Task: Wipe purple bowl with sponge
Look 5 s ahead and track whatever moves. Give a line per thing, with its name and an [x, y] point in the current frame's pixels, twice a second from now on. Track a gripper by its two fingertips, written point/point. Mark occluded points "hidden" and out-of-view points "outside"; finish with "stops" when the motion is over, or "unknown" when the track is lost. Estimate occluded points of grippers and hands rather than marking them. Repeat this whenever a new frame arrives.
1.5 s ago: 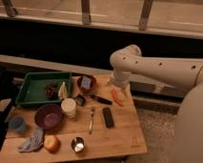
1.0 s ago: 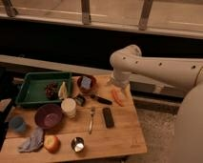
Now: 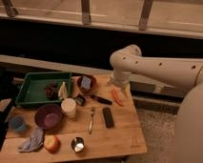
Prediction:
robot's right gripper: [109, 86]/[128, 96] [109, 86]/[128, 96] [106, 83]/[126, 92] [97, 79]/[118, 87] [95, 77]/[115, 85] [94, 77]/[114, 84] [78, 72]/[98, 76] [73, 70]/[93, 74] [74, 73]/[93, 77] [77, 72]/[96, 75] [78, 74]/[95, 79]

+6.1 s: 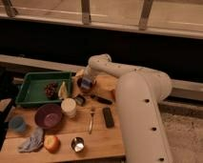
blue sponge: [86, 83] [86, 83] [85, 84] [84, 83] [85, 83] [87, 84] [86, 82] [86, 77] [78, 79] [68, 82] [57, 88]
robot's right gripper: [79, 76]/[95, 82] [82, 78]/[93, 83] [82, 78]/[93, 83] [80, 78]/[91, 82] [84, 80]/[86, 80] [86, 80]/[87, 80] [85, 76]/[86, 77] [85, 72]/[86, 72] [79, 68]/[80, 68] [66, 75]/[67, 75] [54, 84]/[56, 84]

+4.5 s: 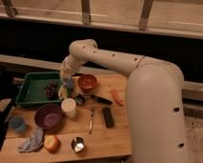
blue sponge: [68, 82] [57, 88] [52, 92] [47, 99] [45, 108] [48, 110] [49, 108] [47, 110] [50, 113] [49, 112] [40, 112]
robot's right gripper: [66, 75]/[67, 75] [54, 84]/[56, 84] [54, 84]/[55, 84] [43, 96]/[45, 95] [41, 103]/[43, 102] [46, 106]/[47, 106] [47, 103]/[48, 102] [42, 106]/[43, 105] [49, 109]/[50, 109] [48, 105]/[49, 104] [36, 106]/[38, 105]

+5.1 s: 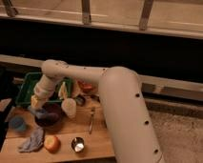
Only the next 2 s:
blue sponge: [38, 113] [49, 116] [48, 112] [43, 109] [47, 114]
robot's right gripper: [36, 107]/[37, 107] [46, 111]/[47, 111] [47, 106]/[48, 106] [39, 104]/[40, 104] [46, 110]/[48, 109]

